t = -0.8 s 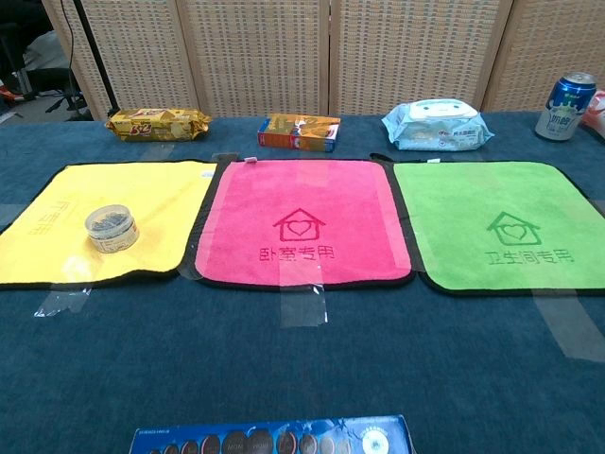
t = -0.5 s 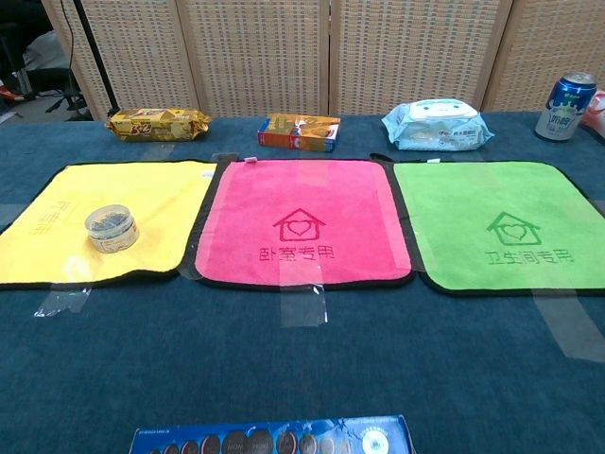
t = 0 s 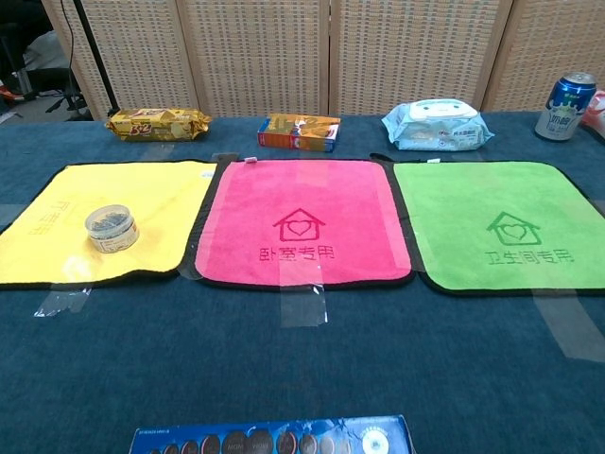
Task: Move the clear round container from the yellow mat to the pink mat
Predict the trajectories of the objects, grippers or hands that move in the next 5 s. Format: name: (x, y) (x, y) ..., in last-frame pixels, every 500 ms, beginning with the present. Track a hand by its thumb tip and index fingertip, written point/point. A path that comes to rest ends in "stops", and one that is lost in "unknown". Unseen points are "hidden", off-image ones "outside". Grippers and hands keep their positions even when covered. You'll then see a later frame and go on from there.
clear round container: (112, 229) (112, 229) (112, 229) (112, 229) (112, 229) (112, 229) (112, 229) (112, 229) (112, 229) (116, 228) (132, 224)
five-fingered robot hand: outside outside outside outside outside (52, 213)/(46, 192) (68, 209)/(59, 190) (75, 197)/(64, 188) (89, 196)/(77, 192) (107, 196)/(93, 192) (130, 192)/(110, 184)

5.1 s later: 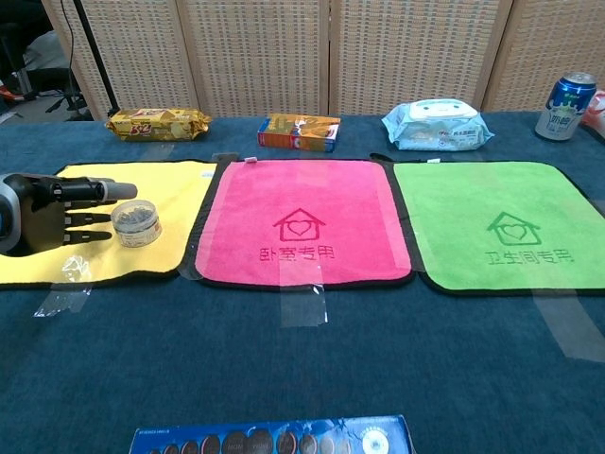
clear round container: (136, 223) (159, 222) (180, 220) (201, 219) (226, 219) (253, 219) (274, 219) (299, 221) stops
five-fingered robot hand: (135, 191)/(113, 183) (161, 192)/(138, 183) (186, 191)/(161, 180) (210, 194)/(184, 181) (238, 196)/(211, 182) (270, 198)/(239, 180) (295, 198)/(263, 177) (322, 206)/(288, 183) (239, 144)/(214, 101) outside outside

